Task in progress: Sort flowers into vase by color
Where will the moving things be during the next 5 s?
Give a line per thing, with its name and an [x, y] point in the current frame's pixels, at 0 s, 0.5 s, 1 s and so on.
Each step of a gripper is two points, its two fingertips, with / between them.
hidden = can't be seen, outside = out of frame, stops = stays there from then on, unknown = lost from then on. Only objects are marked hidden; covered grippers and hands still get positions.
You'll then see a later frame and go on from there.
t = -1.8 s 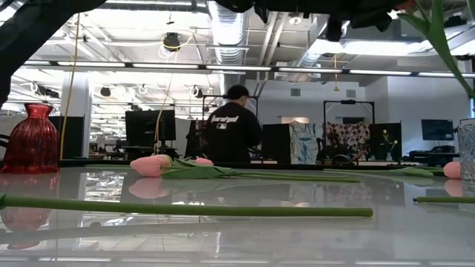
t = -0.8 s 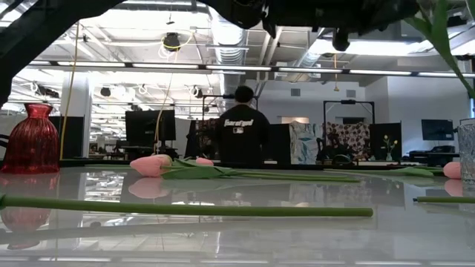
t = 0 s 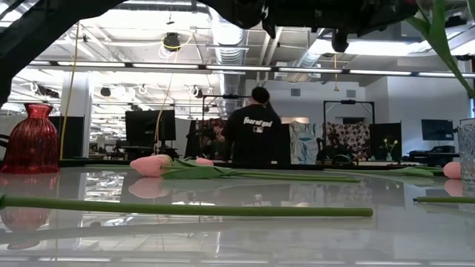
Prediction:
robot's left gripper: [418, 8]/[418, 8] [429, 12]/[429, 12] [451, 39]/[451, 39] [436, 21]/[436, 21] [437, 20]/[438, 19] [430, 29]/[443, 17] [409, 41]/[422, 31] [371, 36]/[380, 30] [329, 39]/[336, 34] [286, 9]/[289, 1] outside
robot's right gripper: [351, 16]/[349, 30] [351, 17]/[349, 30] [352, 18]/[350, 31] [352, 18]/[350, 31] [352, 18]/[350, 31] [352, 18]/[350, 31] [351, 18]/[348, 30] [351, 23]/[350, 34] [351, 24]/[350, 35] [346, 20]/[346, 31] outside

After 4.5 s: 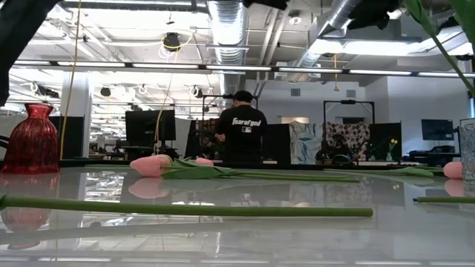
red tulip: [433, 37] [433, 37] [433, 37] [433, 37] [432, 38] [428, 40] [425, 42] stops
robot's left gripper: [286, 9]/[289, 1] outside [253, 4]/outside [228, 19]/[229, 9] [229, 17]/[229, 6] [229, 13]/[229, 1] [229, 15]/[229, 3] [226, 16]/[226, 5] [216, 10]/outside [181, 3]/outside [191, 9]/outside
robot's right gripper: [346, 20]/[346, 31] outside outside outside outside outside outside [367, 2]/[363, 13] outside outside outside

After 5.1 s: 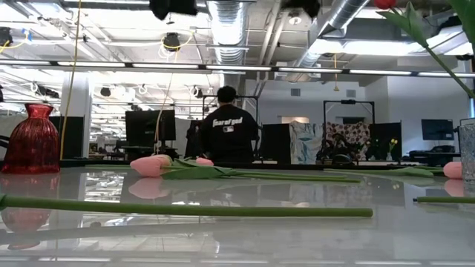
pink tulip: [412, 171] [412, 171] [412, 171] [412, 171] [412, 171] [412, 171] [364, 138] [310, 87] [268, 48] [245, 43] [239, 48]
red tulip: [423, 45] [423, 45] [423, 45] [423, 45] [423, 45] [423, 45] [423, 45] [423, 43] [425, 40] [433, 37] [433, 37]
robot's left gripper: [197, 15]/[195, 6] [196, 67]/[193, 60] [195, 67]/[191, 61] [198, 62]/[194, 56] [198, 63]/[194, 56] [195, 64]/[191, 56] [192, 68]/[188, 60] [195, 63]/[195, 49] [189, 55]/[192, 37] [221, 55]/[223, 37] [230, 55]/[231, 36]
robot's right gripper: outside/[280, 13] [301, 76]/[305, 84] [341, 127]/[349, 131] [375, 157]/[388, 158] [389, 168]/[402, 167] [398, 180]/[406, 177] [365, 153]/[366, 153] [291, 78]/[291, 77] [275, 46]/[275, 44] [251, 52]/[251, 51] [248, 56]/[248, 54]

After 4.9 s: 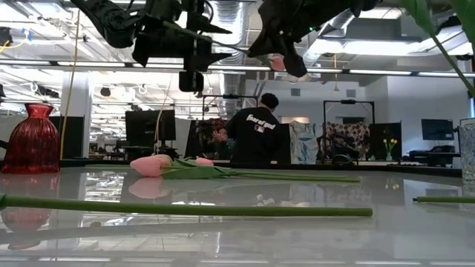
pink tulip: [239, 48] [237, 47] [237, 47] [223, 38] [190, 29] [146, 19] [108, 12] [103, 17] [102, 19] [101, 15] [101, 12]
robot's left gripper: [230, 54]/[231, 35] [231, 51]/[231, 38] [231, 44]/[231, 44] [232, 48]/[232, 48] outside [129, 5]/[129, 5] [114, 16]/[114, 16] [110, 33]/[110, 33] [99, 26]/[99, 26] [101, 37]/[101, 37] [98, 24]/[98, 24]
robot's right gripper: [249, 56]/[248, 55] [247, 56]/[247, 54] [247, 55]/[246, 53] [244, 54]/[239, 35] [256, 56]/[254, 47] [249, 47]/[248, 43] [246, 42]/[246, 40] [246, 42]/[246, 41] [242, 31]/[242, 34] [201, 36]/[207, 42] [187, 19]/[194, 31]

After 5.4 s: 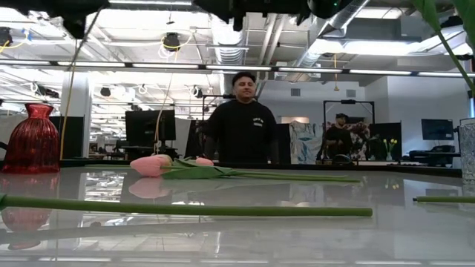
pink tulip: [100, 9] [129, 11] [143, 15] [143, 15] [144, 16] [146, 16] [147, 17] [148, 18] [148, 23] stops
red tulip: [441, 34] [447, 39] [450, 42] [451, 43] [453, 45] [453, 46] [451, 48] [447, 50] [452, 46] stops
robot's left gripper: [110, 5]/[110, 5] [147, 4]/[147, 4] [153, 9]/[153, 9] [152, 8]/[152, 8] [153, 12]/[153, 12] [152, 19]/[152, 19] [151, 20]/[151, 20] [151, 25]/[151, 25] [149, 31]/[149, 31] [148, 33]/[148, 33] [146, 28]/[146, 28]
robot's right gripper: outside/[196, 4] outside/[171, 3] outside/[168, 1] outside/[171, 6] outside [226, 36]/[229, 49] [215, 73]/[215, 85] [216, 74]/[215, 88] [240, 14]/[232, 28] [236, 31]/[233, 43] [197, 55]/[195, 68]

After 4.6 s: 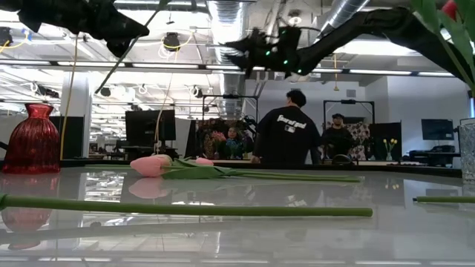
pink tulip: [148, 22] [144, 21] [141, 19] [146, 21] [153, 24] [149, 23] [135, 16] [127, 14] [119, 25] [112, 31] [111, 36]
robot's left gripper: [148, 32]/[148, 32] [147, 28]/[147, 28] [137, 15]/[137, 15] [148, 36]/[148, 36] [149, 38]/[149, 38] [140, 41]/[140, 36] [114, 41]/[119, 35] [122, 49]/[127, 43] [119, 52]/[124, 48] [114, 54]/[121, 51] [115, 55]/[121, 51]
robot's right gripper: [227, 43]/[226, 55] [191, 50]/[188, 63] [176, 29]/[167, 41] [153, 18]/[148, 30] [150, 23]/[149, 25] [150, 25]/[149, 25] [131, 12]/[131, 13] [125, 10]/[125, 10] [115, 27]/[115, 28] [106, 38]/[106, 38] [102, 40]/[103, 41]

